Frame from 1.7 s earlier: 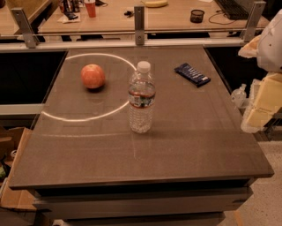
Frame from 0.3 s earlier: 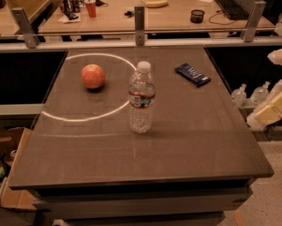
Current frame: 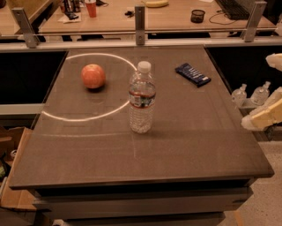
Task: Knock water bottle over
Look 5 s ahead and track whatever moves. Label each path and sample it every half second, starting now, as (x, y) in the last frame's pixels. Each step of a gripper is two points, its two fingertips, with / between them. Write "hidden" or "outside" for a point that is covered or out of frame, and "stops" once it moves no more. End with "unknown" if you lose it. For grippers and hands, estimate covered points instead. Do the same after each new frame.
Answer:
robot gripper: (244, 123)/(267, 59) (227, 127)/(248, 59) (215, 132)/(235, 60) (203, 140)/(223, 68) (184, 154)/(207, 86) (172, 160)/(195, 95) (162, 155)/(186, 95) (155, 144)/(179, 90) (146, 134)/(171, 83) (135, 131)/(158, 81) (124, 128)/(146, 80)

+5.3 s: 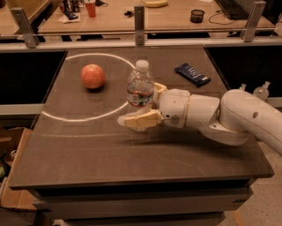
clear plastic water bottle: (140, 98) (140, 91) (142, 81) (138, 70) (135, 63) (134, 69) (137, 78) (137, 81) (134, 85) (131, 96) (127, 107)
robot gripper: (119, 121)/(135, 86) (121, 106)/(131, 87) (125, 96)/(134, 78) (123, 88)/(130, 69) (125, 84)/(128, 62) (131, 89)/(125, 66) (139, 96)/(127, 73) (143, 98)/(129, 76) (143, 100)/(127, 78) (141, 107)/(123, 89) (139, 115)/(119, 100)

